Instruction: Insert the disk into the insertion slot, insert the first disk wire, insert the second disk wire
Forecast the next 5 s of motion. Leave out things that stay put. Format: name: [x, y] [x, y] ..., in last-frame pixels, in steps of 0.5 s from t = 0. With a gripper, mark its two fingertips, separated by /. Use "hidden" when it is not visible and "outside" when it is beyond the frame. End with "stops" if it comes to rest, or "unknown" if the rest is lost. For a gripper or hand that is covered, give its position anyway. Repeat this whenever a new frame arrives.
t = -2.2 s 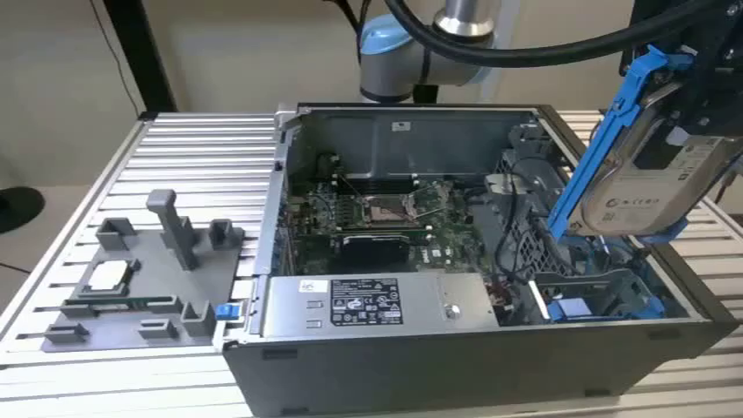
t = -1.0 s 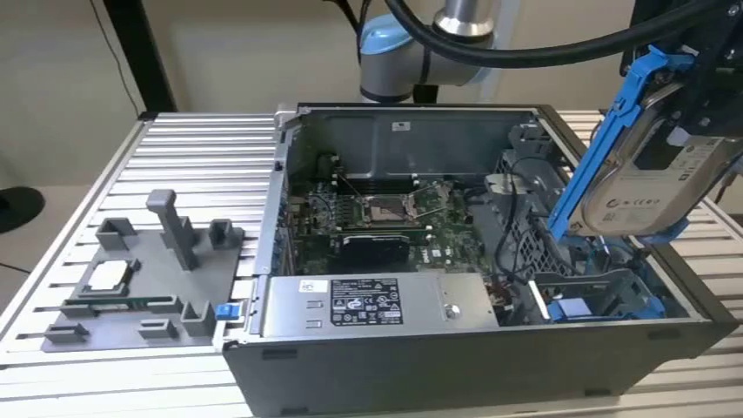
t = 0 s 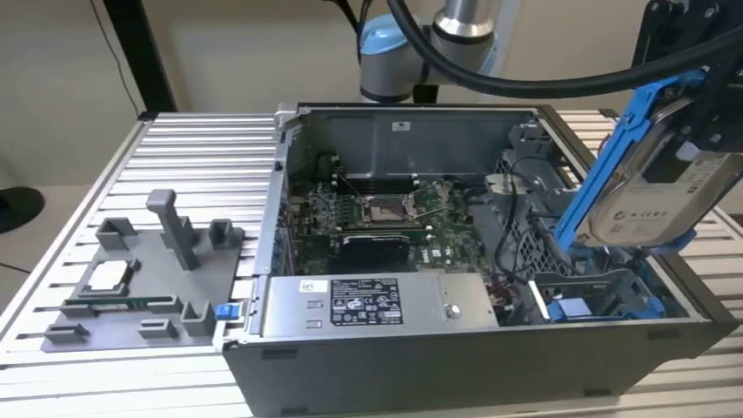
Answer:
hard disk in blue caddy: [669, 172] [669, 177] [667, 183] [664, 189] [661, 196] [658, 202] [655, 209] [652, 215] stops
gripper: [647, 168]/[647, 168] [646, 176]/[646, 176] [646, 183]/[646, 183] [644, 189]/[644, 189] [642, 195]/[642, 195] [639, 201]/[639, 201] [636, 207]/[636, 207] [634, 213]/[634, 213] stops

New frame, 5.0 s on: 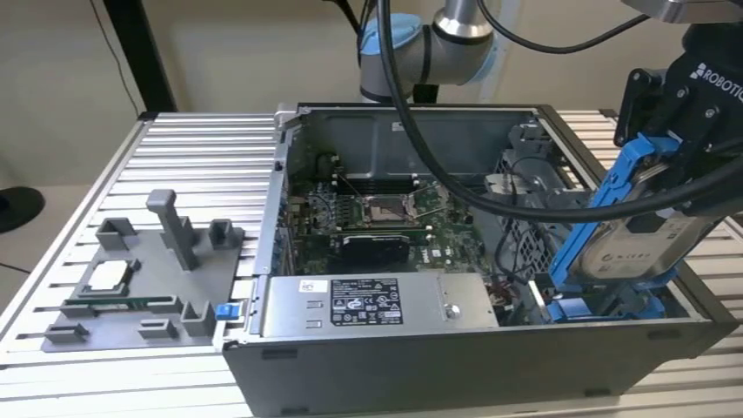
hard disk in blue caddy: [650, 219] [647, 224] [643, 228] [640, 230] [637, 232] [634, 234] [631, 238] [628, 241] [625, 245] [621, 250] [614, 257]
gripper: [631, 217]/[631, 217] [629, 220]/[629, 220] [625, 225]/[625, 225] [621, 228]/[621, 228] [617, 228]/[617, 228] [616, 229]/[616, 229] [614, 231]/[614, 231] [613, 233]/[613, 233] [609, 237]/[609, 237] [605, 242]/[605, 242] [600, 248]/[600, 248]

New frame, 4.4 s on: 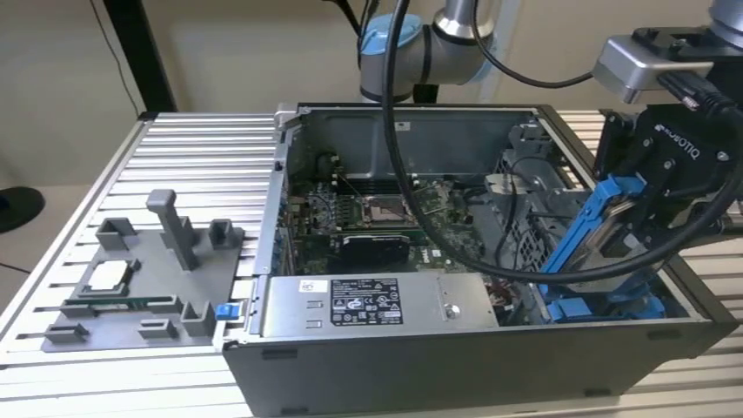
hard disk in blue caddy: [622, 248] [616, 256] [611, 261] [608, 264] [581, 296] [565, 316] stops
gripper: [606, 241]/[606, 241] [601, 247]/[601, 247] [596, 253]/[596, 253] [595, 255]/[595, 255] [580, 213]/[628, 286] [581, 212]/[629, 284] [585, 206]/[634, 279] [585, 202]/[634, 274] [584, 196]/[634, 267] [581, 191]/[628, 260] [577, 190]/[624, 258]

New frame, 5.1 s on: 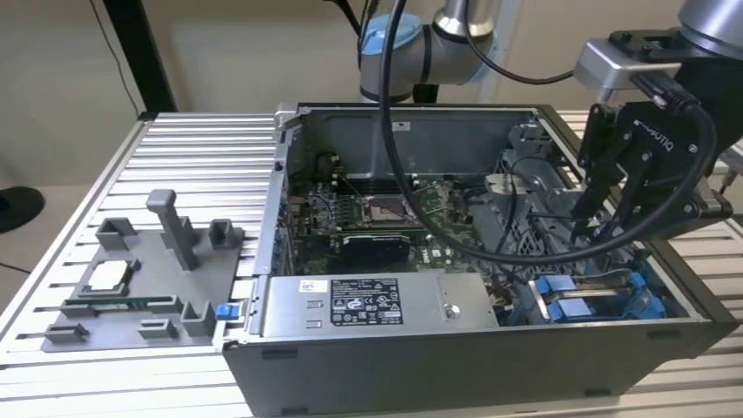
gripper: [576, 190]/[624, 258] [575, 191]/[622, 258] [571, 191]/[617, 259] [573, 191]/[620, 258] [575, 189]/[620, 256] [574, 185]/[619, 253] [574, 185]/[618, 252] [574, 185]/[618, 252] [588, 224]/[588, 224] stops

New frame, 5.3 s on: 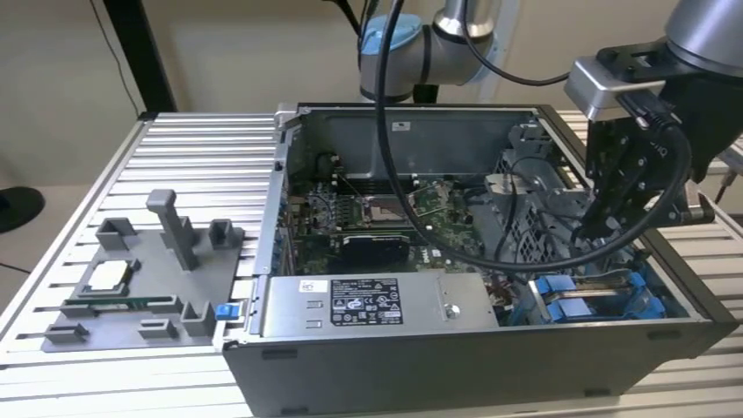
black disk cable: [567, 218] [572, 217] [576, 216] [578, 217] [580, 218] [581, 219] [583, 219] stops
gripper: [596, 228]/[596, 228] [606, 230]/[606, 230] [611, 234]/[611, 234] [612, 238]/[612, 238] [612, 241]/[612, 241] [613, 244]/[613, 244] [614, 246]/[614, 246] [616, 250]/[616, 250] [618, 254]/[618, 254] stops

